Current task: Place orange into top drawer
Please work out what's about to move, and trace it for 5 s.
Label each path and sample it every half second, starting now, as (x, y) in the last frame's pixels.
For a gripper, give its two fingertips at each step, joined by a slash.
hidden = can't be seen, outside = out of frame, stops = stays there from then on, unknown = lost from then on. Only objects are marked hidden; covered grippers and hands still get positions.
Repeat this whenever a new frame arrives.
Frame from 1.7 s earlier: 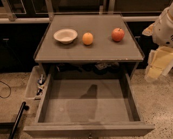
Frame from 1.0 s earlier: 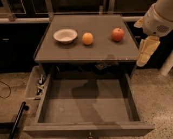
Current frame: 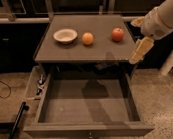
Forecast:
robot gripper: (131, 23)/(132, 63) (123, 23)/(122, 57) (118, 23)/(115, 54) (113, 24)/(111, 54) (109, 24)/(106, 53) (105, 25)/(102, 51) (102, 25)/(98, 50) (99, 26)/(95, 48) (96, 26)/(93, 48) (93, 26)/(90, 48) (91, 28)/(88, 47)

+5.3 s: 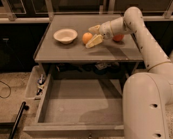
orange: (88, 39) (87, 39) (87, 39) (88, 39) (93, 40) (99, 42) (104, 46) (106, 57) (106, 63) (103, 67) (99, 83)
robot gripper: (89, 29)/(87, 47) (86, 34)/(86, 43) (86, 34)/(85, 43) (87, 34)/(86, 43) (92, 34)/(91, 44) (97, 35)/(97, 46) (102, 39)/(102, 52) (105, 48)/(104, 63) (104, 54)/(103, 69) (101, 59)/(100, 74) (98, 75)/(96, 89)

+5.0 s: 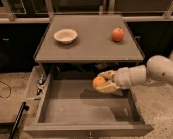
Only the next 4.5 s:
orange: (99, 83) (97, 93) (95, 96) (95, 97) (95, 97) (95, 97) stops
robot gripper: (98, 75)/(96, 89) (95, 85)/(94, 99) (93, 89)/(92, 102) (93, 90)/(92, 103) (93, 90)/(92, 103) (93, 91)/(92, 104) (93, 91)/(92, 105) (97, 81)/(98, 110) (104, 71)/(107, 105) (109, 64)/(113, 102)

